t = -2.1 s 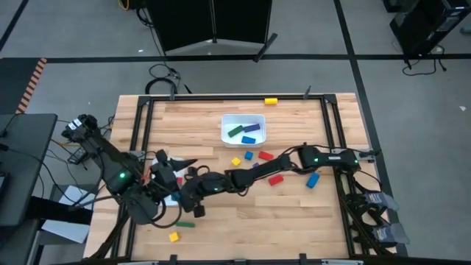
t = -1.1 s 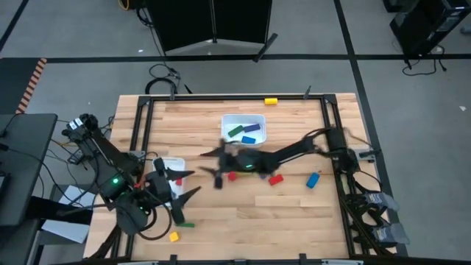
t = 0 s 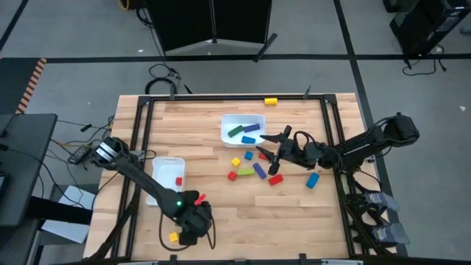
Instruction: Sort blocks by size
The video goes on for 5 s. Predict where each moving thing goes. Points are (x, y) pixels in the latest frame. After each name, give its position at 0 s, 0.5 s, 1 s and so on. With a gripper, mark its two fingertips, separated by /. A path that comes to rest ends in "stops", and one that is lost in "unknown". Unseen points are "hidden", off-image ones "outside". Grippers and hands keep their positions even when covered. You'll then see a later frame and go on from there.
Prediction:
robot's left gripper: (196, 215)/(195, 228) (194, 220)/(193, 233) (190, 221)/(189, 233) (190, 222)/(189, 225) (219, 194)/(219, 197) (246, 136)/(247, 139) (242, 124)/(246, 130) (236, 125)/(241, 133) (229, 152)/(232, 162) (220, 163)/(223, 174) (215, 170)/(218, 181)
robot's right gripper: (256, 146)/(260, 136) (256, 146)/(260, 136) (256, 146)/(260, 136) (256, 146)/(260, 136) (256, 146)/(260, 136) (262, 149)/(267, 138) (265, 149)/(271, 138) (261, 161)/(264, 149) (251, 178)/(251, 166) (244, 184)/(244, 172) (243, 179)/(244, 168)

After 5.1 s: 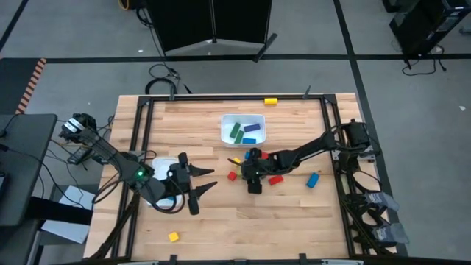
long lime green block: (246, 172) (247, 169) (250, 163) (250, 127) hidden (253, 135) stops
robot's left gripper: (214, 171)/(217, 182) (214, 171)/(217, 183) (214, 165)/(219, 175) (227, 163)/(232, 171) (234, 168)/(242, 180) (231, 162)/(242, 176) (229, 168)/(239, 180) (232, 171)/(236, 176) (208, 163)/(212, 168) (177, 176)/(181, 180) (168, 175)/(177, 185)
robot's right gripper: (243, 179)/(243, 169) (244, 179)/(244, 174) (244, 165)/(245, 160) (247, 126)/(250, 120) (241, 131)/(246, 118) (247, 136)/(251, 123) (246, 139)/(251, 126) (246, 144)/(250, 130) (247, 155)/(249, 141) (246, 170)/(247, 156) (248, 174)/(249, 162)

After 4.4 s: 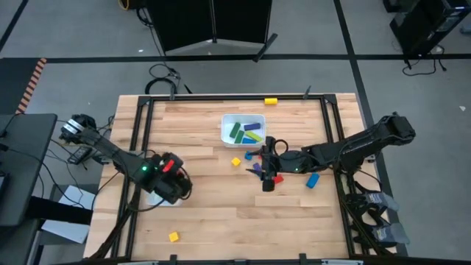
long purple block: (259, 171) hidden hidden hidden hidden hidden (259, 171) (258, 173) (257, 172) (255, 174) (245, 134)
robot's left gripper: (180, 170)/(185, 175) (168, 175)/(176, 184) (177, 177)/(186, 188) (190, 192)/(194, 204) (172, 224)/(176, 237) (174, 230)/(179, 243) (183, 226)/(186, 239) (188, 221)/(190, 235) stops
robot's right gripper: (246, 169)/(247, 155) (246, 173)/(247, 161) (251, 174)/(253, 162) (235, 175)/(238, 164) (232, 169)/(237, 158) (237, 170)/(242, 159) (257, 174)/(263, 164) (255, 177)/(261, 168) (255, 176)/(260, 168) (253, 178)/(255, 173) (240, 134)/(242, 130)

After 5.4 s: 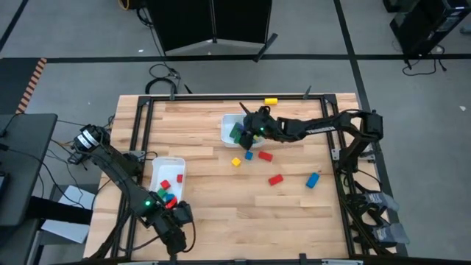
red cube: (166, 185) (166, 185) (166, 185) (166, 185) (166, 185) (165, 184) (163, 182) (166, 192) (168, 195) stops
robot's left gripper: (182, 228)/(185, 240) (168, 240)/(172, 251) (168, 236)/(173, 246) (158, 244)/(163, 255) (167, 228)/(174, 245) (172, 224)/(178, 242) (173, 228)/(179, 245) stops

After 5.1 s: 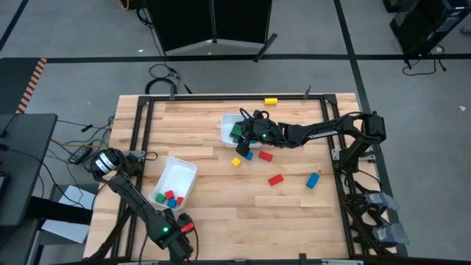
yellow cylinder block: (271, 101) (271, 101) (271, 101) (271, 101) hidden hidden hidden hidden hidden (272, 105) (254, 117)
robot's left gripper: (172, 231)/(178, 246) (172, 234)/(176, 245) (181, 229)/(183, 236) (180, 187)/(184, 193) (176, 178)/(183, 186) (181, 175)/(192, 187) (185, 172)/(196, 183) (186, 173)/(197, 184) (186, 173)/(197, 184) (187, 174)/(198, 184) (195, 171)/(205, 183)
robot's right gripper: (231, 134)/(236, 124) (231, 134)/(236, 124) (228, 135)/(233, 125) (242, 125)/(247, 114) (267, 108)/(272, 99) (269, 107)/(271, 96) (270, 109)/(271, 99) (271, 112)/(271, 104) (270, 115)/(271, 110) (271, 111)/(272, 105) (254, 122)/(254, 115)

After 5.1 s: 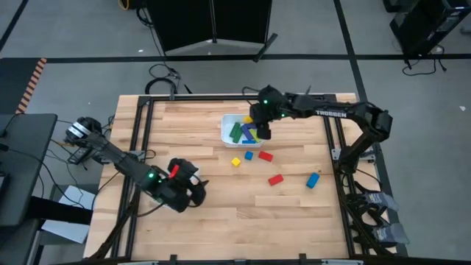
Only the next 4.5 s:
yellow cylinder block: (250, 119) (257, 132) stops
yellow cube: (235, 161) (235, 161) hidden hidden hidden hidden hidden (211, 171) hidden hidden
robot's left gripper: (199, 170)/(209, 181) (221, 161)/(231, 173) (230, 158)/(239, 170) (231, 155)/(240, 167) (233, 157)/(242, 168) (235, 158)/(244, 167) (236, 162)/(240, 167) (230, 164)/(234, 170) (186, 182)/(188, 189) (176, 186)/(179, 193)
robot's right gripper: (251, 124)/(251, 115) (248, 124)/(249, 110) (257, 139)/(257, 124) (268, 144)/(269, 129) (269, 144)/(270, 129) (268, 143)/(269, 128) (268, 143)/(269, 128) (267, 147)/(267, 133) (265, 159)/(264, 148) (265, 162)/(264, 151)

